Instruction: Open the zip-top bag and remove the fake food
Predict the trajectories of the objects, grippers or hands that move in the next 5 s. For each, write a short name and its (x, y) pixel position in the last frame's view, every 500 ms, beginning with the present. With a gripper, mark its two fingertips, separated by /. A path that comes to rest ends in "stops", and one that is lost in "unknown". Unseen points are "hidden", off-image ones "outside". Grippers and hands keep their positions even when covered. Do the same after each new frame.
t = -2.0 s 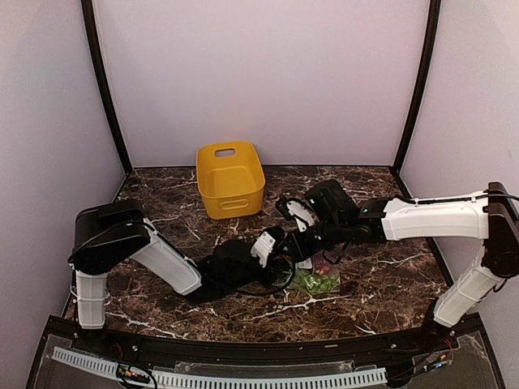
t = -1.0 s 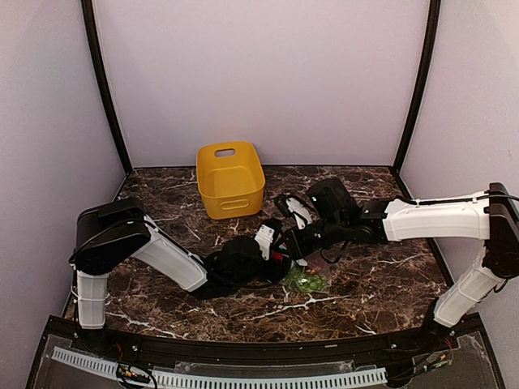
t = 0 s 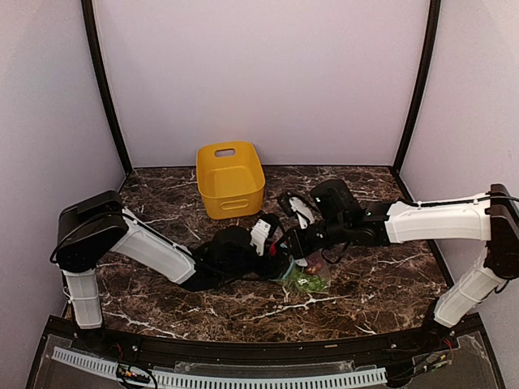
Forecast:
clear zip-top bag with blue seal: (302, 265) (301, 264) (300, 263) (298, 263) (298, 263) (298, 263) (298, 263) (298, 263) (298, 263) (293, 264) (288, 264)
bright red fake apple: (279, 250) (269, 252) (258, 247) (240, 199) (232, 167) (230, 165) (227, 174) stops
green fake grapes: (306, 281) (305, 280) (304, 279) (304, 279) (304, 279) (304, 279) (304, 279) (305, 279) (304, 279) (300, 278) (293, 278)
dark red fake fruit: (314, 263) (315, 263) (317, 263) (317, 263) (317, 263) (317, 263) (317, 263) (317, 264) (313, 264) (304, 264) (293, 263)
robot's left gripper: (274, 245)/(291, 255) (266, 247)/(283, 258) (251, 243)/(267, 255) (219, 177)/(239, 182) (219, 161)/(237, 166) (224, 168)/(240, 174) (218, 165)/(240, 174) (217, 144)/(241, 153) (209, 141)/(234, 153) (231, 220)/(248, 248) (266, 255)/(273, 276)
robot's right gripper: (276, 247)/(276, 247) (282, 244)/(282, 244) (285, 241)/(285, 241) (286, 243)/(286, 243) (287, 244)/(287, 244) (288, 243)/(288, 243) (288, 242)/(289, 242) (288, 242)/(289, 242) (285, 244)/(286, 244) (281, 246)/(281, 246) (273, 246)/(273, 246)

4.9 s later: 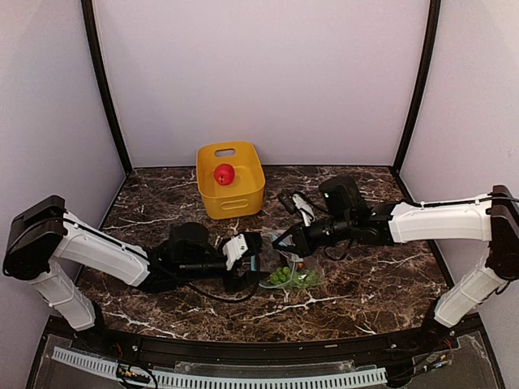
green fake grapes: (294, 278) (292, 278) (299, 277) (300, 277) (301, 276) (298, 275) (291, 277) (279, 276) (272, 262) (248, 188) (244, 160)
robot's left gripper: (262, 252)/(269, 275) (276, 268)/(281, 286) (277, 269)/(284, 295) (282, 267)/(287, 288) (289, 274)/(293, 288) (286, 279)/(286, 280) (279, 272)/(279, 272) (265, 272)/(265, 272) (259, 257)/(259, 257) (232, 173)/(232, 173) (234, 147)/(235, 147)
robot's right gripper: (274, 246)/(274, 246) (270, 252)/(271, 252) (271, 262)/(271, 262) (269, 264)/(270, 264) (276, 264)/(276, 264) (276, 262)/(277, 262) (275, 262)/(275, 262) (276, 259)/(276, 259) stops

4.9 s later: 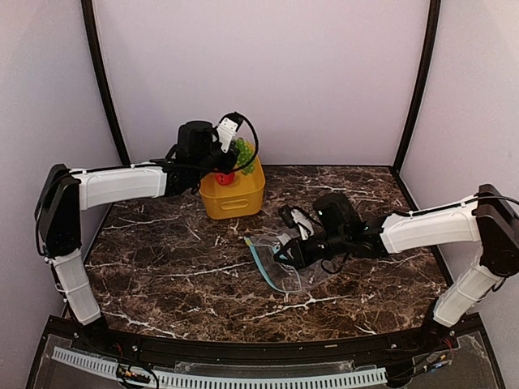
clear zip-top bag with blue seal: (288, 263) (289, 262) (289, 262) (285, 259) (281, 260) (277, 263) (277, 263) (277, 262) (275, 262) (274, 262) (271, 268)
green fake grapes: (244, 156) (243, 183) (231, 192) stops
dark red fake fruit: hidden hidden hidden (282, 264) (278, 266) (278, 258) (283, 253) (285, 251) (282, 248) (282, 250) (284, 260)
robot's left gripper: (233, 145)/(234, 145) (233, 164)/(239, 167) (224, 167)/(238, 177) (240, 225)/(249, 243) (261, 258)/(264, 271) (262, 254)/(269, 267) (260, 250)/(270, 264) (259, 251)/(269, 266) (257, 251)/(270, 270) (258, 247)/(272, 269) (266, 256)/(275, 282)
robot's right gripper: (276, 257)/(276, 257) (276, 256)/(276, 256) (275, 255)/(276, 255) (270, 246)/(270, 246) (267, 246)/(267, 246) (261, 248)/(262, 248) (268, 239)/(278, 237) (294, 236)/(305, 234) (296, 255)/(303, 253) (294, 260)/(294, 260) (285, 281)/(285, 281)

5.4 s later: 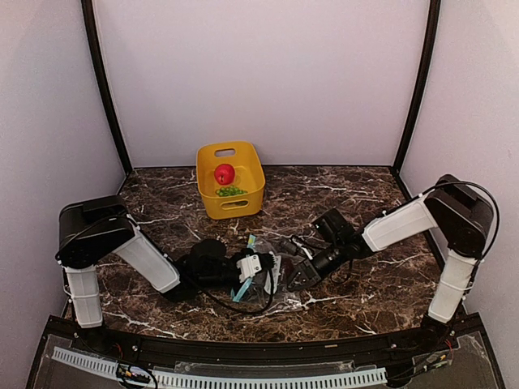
clear zip-top bag with blue seal: (268, 274) (268, 275) (271, 273) (274, 267) (279, 266) (282, 268) (282, 270) (282, 271) (278, 272) (265, 278) (262, 279)
bright red fake apple: (225, 174) (225, 174) (225, 174) (225, 174) (225, 174) (225, 174) (225, 174) (222, 174) (213, 171) stops
dark red fake fruit: (283, 268) (282, 270) (267, 273) (247, 275) (228, 230) (225, 173) (237, 159) (238, 175) (236, 173) stops
robot's left gripper: (268, 260)/(275, 286) (270, 263)/(275, 285) (256, 266)/(262, 288) (242, 267)/(249, 289) (216, 244)/(228, 263) (211, 161)/(229, 170) (224, 159)/(241, 167) (223, 169)/(241, 178) (221, 160)/(245, 171) (198, 165)/(225, 170) (179, 205)/(205, 207)
robot's right gripper: (284, 290)/(284, 290) (284, 295)/(284, 295) (290, 279)/(290, 279) (296, 271)/(297, 271) (307, 255)/(307, 255) (310, 257)/(310, 257) (312, 259)/(312, 259) (311, 259)/(311, 259) (307, 260)/(308, 260) (289, 264)/(294, 264) (291, 243)/(305, 241)

